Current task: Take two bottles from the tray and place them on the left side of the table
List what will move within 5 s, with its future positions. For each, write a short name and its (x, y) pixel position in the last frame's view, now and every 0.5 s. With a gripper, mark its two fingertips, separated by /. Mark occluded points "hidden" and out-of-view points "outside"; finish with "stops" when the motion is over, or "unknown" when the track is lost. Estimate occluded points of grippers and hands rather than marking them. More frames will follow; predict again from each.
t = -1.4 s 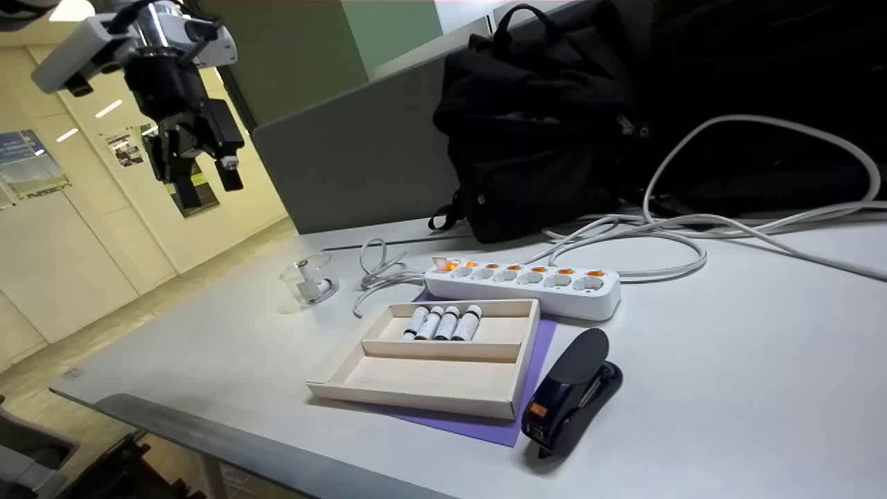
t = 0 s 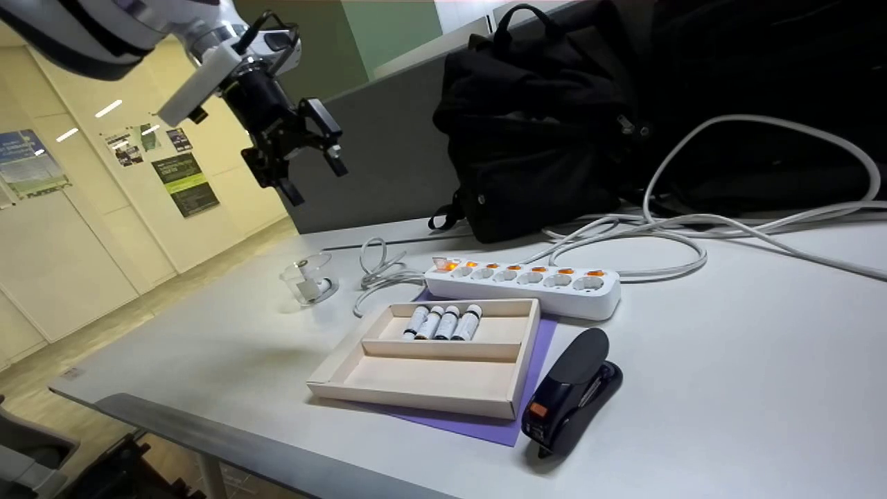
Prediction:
small white bottle: (416, 323) (416, 323) (416, 323) (416, 323) (416, 323) (411, 323) (399, 323) (391, 316) (384, 277) (343, 256) (312, 292)
small white bottle: (430, 324) (430, 324) (430, 324) (430, 324) (430, 324) (425, 324) (414, 324) (405, 316) (396, 279) (354, 258) (323, 295)
gripper: (341, 176)/(300, 203) (389, 181)/(349, 204) (398, 208)/(357, 226) (412, 278)/(370, 283) (434, 305)/(389, 307) (433, 328)/(387, 327) (429, 337)/(394, 335) (419, 338)/(409, 337) (405, 302)/(405, 302) (357, 280)/(357, 280) (325, 319)/(325, 319)

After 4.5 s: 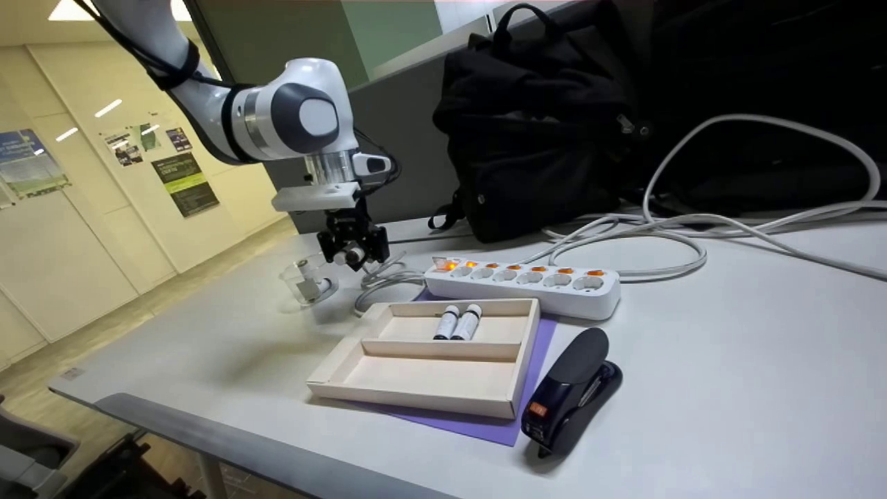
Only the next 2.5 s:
small white bottle: (345, 254) (314, 290) (301, 307) (296, 316) (301, 320) (302, 321)
small white bottle: (356, 255) (325, 293) (312, 308) (305, 316) (310, 320) (312, 320)
gripper: (361, 278)/(361, 278) (326, 317)/(326, 317) (313, 338)/(313, 338) (314, 338)/(302, 340) (328, 322)/(294, 328) (334, 305)/(290, 313)

